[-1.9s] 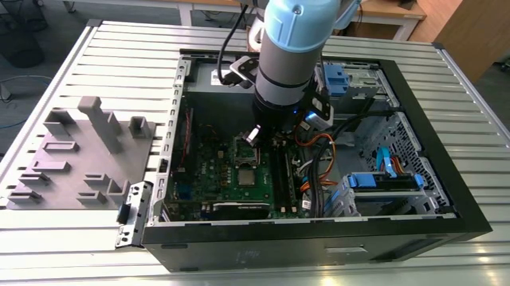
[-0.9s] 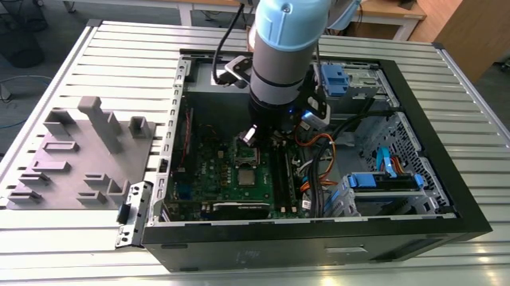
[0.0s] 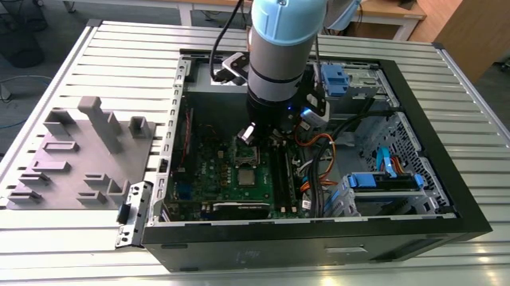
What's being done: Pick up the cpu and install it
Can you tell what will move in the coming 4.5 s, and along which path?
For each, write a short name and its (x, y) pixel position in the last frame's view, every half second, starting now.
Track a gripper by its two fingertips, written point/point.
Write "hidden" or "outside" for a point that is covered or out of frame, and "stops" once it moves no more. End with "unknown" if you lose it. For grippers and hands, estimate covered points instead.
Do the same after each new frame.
metal CPU socket retention bracket: (246, 151) (246, 151) (246, 151) (246, 152) (246, 153) (246, 154) (246, 156) (246, 157) (246, 160) (246, 161)
gripper: (264, 145)/(264, 145) (264, 144)/(264, 144) (264, 145)/(264, 145) (264, 147)/(264, 147) (265, 149)/(264, 149) (265, 150)/(265, 150) (265, 153)/(265, 154) (265, 156)/(265, 157) (266, 159)/(265, 159) (266, 162)/(266, 162)

